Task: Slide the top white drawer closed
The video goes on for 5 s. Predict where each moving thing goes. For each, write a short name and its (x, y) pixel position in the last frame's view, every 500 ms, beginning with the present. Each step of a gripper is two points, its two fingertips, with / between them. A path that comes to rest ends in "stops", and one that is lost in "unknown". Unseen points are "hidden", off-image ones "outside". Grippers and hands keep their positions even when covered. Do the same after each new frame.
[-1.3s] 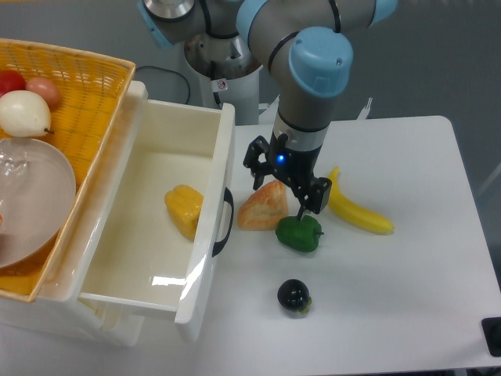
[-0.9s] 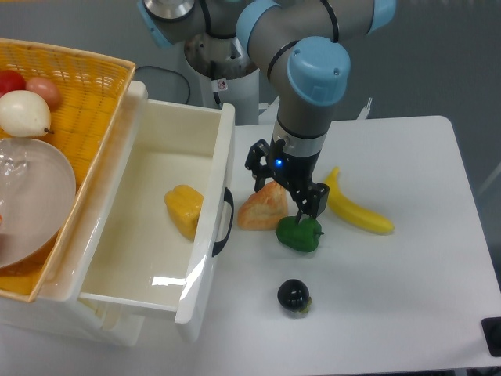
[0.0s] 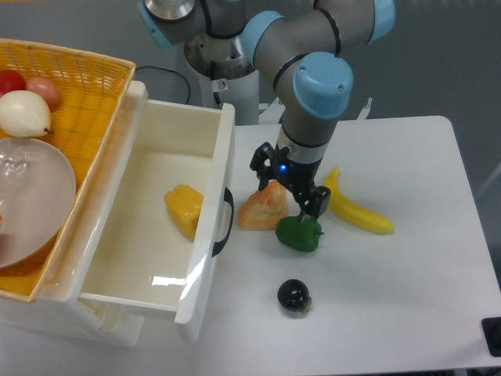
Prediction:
top white drawer: (160, 215) (160, 215) (160, 215) (160, 215) (160, 215) (160, 215) (160, 215) (152, 215) (138, 214) (125, 211) (112, 208)
yellow bell pepper: (186, 211) (186, 211) (186, 211) (186, 211) (186, 211) (186, 211) (186, 211) (180, 211) (167, 210) (155, 207) (143, 205)
gripper: (298, 219)/(263, 190) (323, 209)/(280, 190) (334, 221)/(287, 215) (321, 243)/(276, 236) (314, 252)/(270, 244) (301, 256)/(257, 247) (292, 257)/(248, 247) (283, 258)/(239, 246) (269, 253)/(225, 241) (260, 250)/(216, 237) (246, 248)/(202, 234)

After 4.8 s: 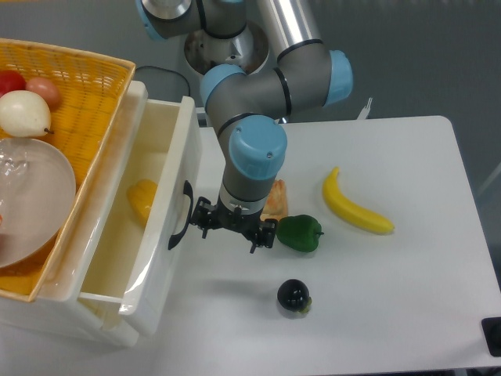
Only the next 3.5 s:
top white drawer: (117, 209) (103, 207) (90, 205) (83, 204) stops
gripper: (252, 249)/(208, 235) (235, 248)/(191, 233) (223, 247)/(179, 231) (216, 246)/(173, 229) (214, 246)/(171, 229) (226, 247)/(182, 231) (274, 234)/(231, 215) (331, 210)/(292, 185)

